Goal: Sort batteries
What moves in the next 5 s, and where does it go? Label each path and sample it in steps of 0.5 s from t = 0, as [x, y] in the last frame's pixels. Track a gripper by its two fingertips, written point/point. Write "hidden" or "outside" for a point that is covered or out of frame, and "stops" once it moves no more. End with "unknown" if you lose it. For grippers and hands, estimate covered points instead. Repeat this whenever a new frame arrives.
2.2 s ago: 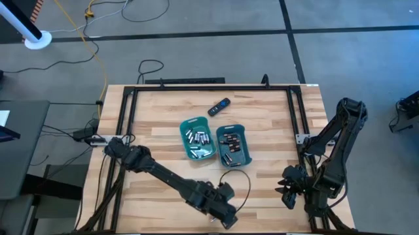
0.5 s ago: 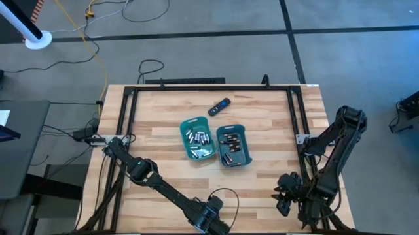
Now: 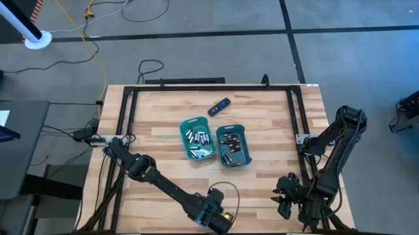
robot's left gripper: [215, 210]/[216, 210] [227, 168]/[228, 169] [232, 139]/[233, 140] [231, 141]/[232, 143] [230, 141]/[231, 143] [230, 140]/[232, 143] [229, 138]/[231, 144] [218, 127]/[218, 133] [212, 131]/[212, 138] [190, 144]/[189, 151] [175, 150]/[174, 156]
robot's right gripper: [271, 199]/[273, 192] [266, 188]/[270, 182] [258, 170]/[263, 166] [254, 163]/[260, 160] [254, 164]/[260, 161] [254, 165]/[260, 162] [253, 166]/[259, 163] [256, 171]/[261, 166] [260, 170]/[263, 163] [260, 158]/[263, 151] [255, 149]/[258, 142]

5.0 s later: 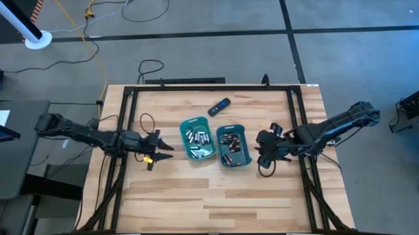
robot's left gripper: [175, 150]/[174, 156] [167, 143]/[166, 150] [164, 142]/[162, 149] [164, 143]/[163, 150] [164, 137]/[164, 144] stops
robot's right gripper: [255, 149]/[258, 142] [254, 149]/[256, 142] [254, 149]/[257, 142] [254, 150]/[257, 143] [255, 150]/[257, 143] [255, 150]/[257, 143] [255, 150]/[258, 143] [257, 145]/[259, 137] [261, 144]/[261, 137] stops

